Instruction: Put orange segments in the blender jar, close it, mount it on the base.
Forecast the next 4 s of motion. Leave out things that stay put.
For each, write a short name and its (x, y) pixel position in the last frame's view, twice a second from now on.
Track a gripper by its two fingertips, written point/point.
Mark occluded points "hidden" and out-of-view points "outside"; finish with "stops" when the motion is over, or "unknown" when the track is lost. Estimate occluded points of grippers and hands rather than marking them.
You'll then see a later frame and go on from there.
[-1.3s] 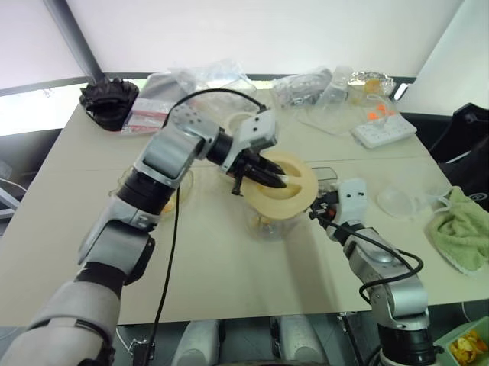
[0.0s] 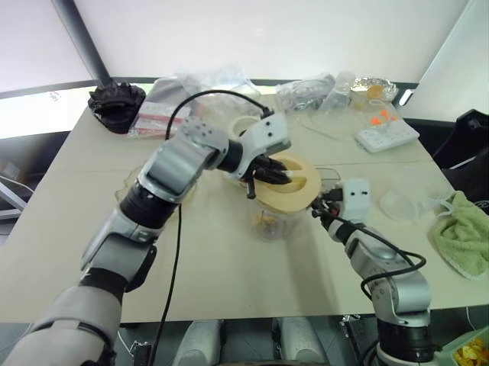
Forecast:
pale yellow blender lid: (284, 183) (283, 182) (280, 180) (284, 176) (295, 164) (301, 81) (287, 15) (271, 30) (254, 45)
clear blender jar with orange segments: (283, 202) (282, 201) (280, 199) (283, 196) (293, 184) (295, 114) (280, 63) (267, 74) (253, 85)
left gripper: (291, 181)/(287, 169) (290, 180)/(284, 167) (289, 178)/(280, 162) (294, 162)/(282, 146) (234, 78)/(215, 74) (223, 140)/(205, 133) (217, 191)/(199, 181) stops
right gripper: (311, 192)/(319, 186) (310, 190)/(318, 184) (308, 189)/(316, 183) (313, 187)/(321, 181) (324, 180)/(332, 174) (327, 113)/(336, 106) (313, 61)/(322, 54) (300, 71)/(309, 64) (287, 80)/(295, 74)

